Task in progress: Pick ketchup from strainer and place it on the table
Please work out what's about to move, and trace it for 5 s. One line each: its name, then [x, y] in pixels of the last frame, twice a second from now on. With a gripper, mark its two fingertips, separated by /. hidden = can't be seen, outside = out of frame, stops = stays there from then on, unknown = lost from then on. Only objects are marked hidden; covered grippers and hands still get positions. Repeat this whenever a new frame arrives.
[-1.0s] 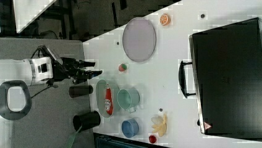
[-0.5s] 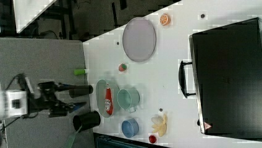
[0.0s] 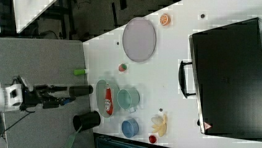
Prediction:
red ketchup bottle: [108, 101] [108, 101] [108, 101] [108, 101] [108, 100] [108, 100] [107, 99] [89, 99] [78, 93] [85, 75] [114, 61]
black two-finger gripper: [67, 88]/[76, 99] [75, 96]/[82, 101] [84, 103]/[87, 104] [100, 107]/[102, 107] [109, 105]/[111, 106] [110, 104]/[112, 104] [109, 104]/[111, 104] [92, 105]/[94, 105] [80, 100]/[83, 100] [86, 84]/[89, 83] [114, 74]/[117, 73]

